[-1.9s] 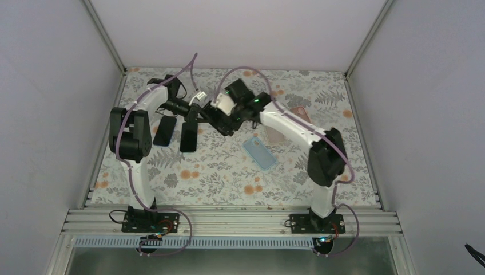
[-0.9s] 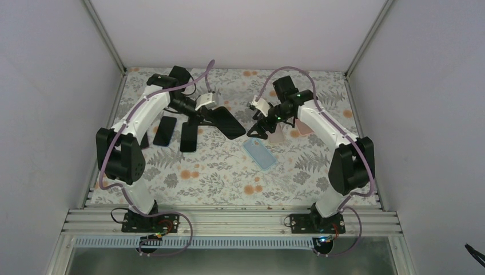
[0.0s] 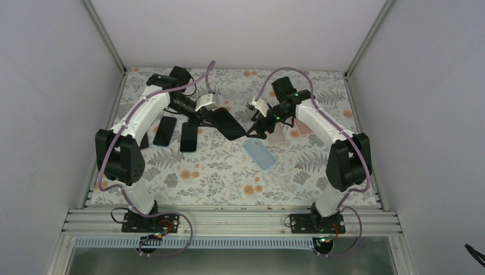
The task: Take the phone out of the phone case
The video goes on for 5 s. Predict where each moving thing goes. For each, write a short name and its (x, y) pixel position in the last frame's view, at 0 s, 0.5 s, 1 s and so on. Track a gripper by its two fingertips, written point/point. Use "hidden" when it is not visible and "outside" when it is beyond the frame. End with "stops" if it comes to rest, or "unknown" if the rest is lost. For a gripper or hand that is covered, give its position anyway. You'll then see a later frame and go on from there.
black smartphone: (227, 124) (227, 121) (228, 121) (231, 124) (229, 121) (228, 113) (237, 100) (248, 83) (247, 70) (244, 66) (244, 63)
black phone case: (227, 124) (227, 121) (228, 121) (231, 124) (229, 121) (228, 113) (237, 100) (248, 83) (247, 70) (244, 66) (244, 63)
robot's left gripper: (218, 124)/(218, 125) (219, 122)/(218, 123) (220, 123)/(220, 125) (222, 125)/(221, 127) (223, 120)/(223, 121) (229, 91)/(230, 113) (220, 80)/(227, 106) (234, 82)/(247, 105) (234, 75)/(250, 95) (232, 72)/(250, 90) (227, 71)/(244, 87)
robot's right gripper: (247, 135)/(254, 120) (247, 130)/(255, 115) (248, 127)/(256, 113) (244, 135)/(249, 121) (238, 127)/(241, 118) (231, 125)/(231, 124) (242, 109)/(243, 108) (252, 92)/(253, 92) (250, 80)/(251, 80) (247, 78)/(248, 78) (246, 76)/(248, 77)

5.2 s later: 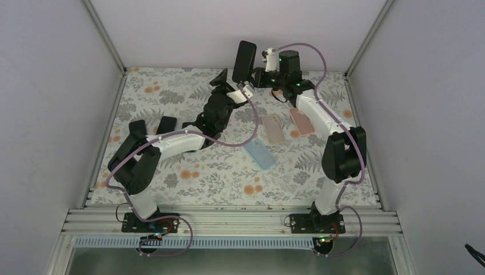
black smartphone: (244, 62) (243, 62) (241, 62) (238, 59) (238, 56) (226, 61) (220, 92) (217, 109) (219, 118) (222, 125) (223, 128)
black phone case: (244, 62) (243, 62) (241, 62) (238, 59) (238, 56) (261, 69) (280, 87) (307, 113) (326, 137) (328, 142) (328, 145)
robot's left gripper: (226, 69)/(243, 85) (226, 69)/(243, 85) (226, 66)/(242, 80) (233, 70)/(238, 76) (234, 71)/(235, 73) (223, 73)/(225, 74) (216, 98)/(217, 99) (217, 117)/(217, 118) (219, 125)/(220, 126) (224, 131)/(225, 136) (236, 134)/(236, 152)
robot's right gripper: (245, 75)/(247, 75) (244, 75)/(245, 75) (242, 75)/(243, 75) (238, 73)/(239, 73) (238, 70)/(239, 70) (262, 79)/(263, 78) (279, 96)/(281, 96) (314, 131)/(315, 131) (332, 148)/(333, 147) (334, 151)/(339, 151) (334, 152)/(352, 151)

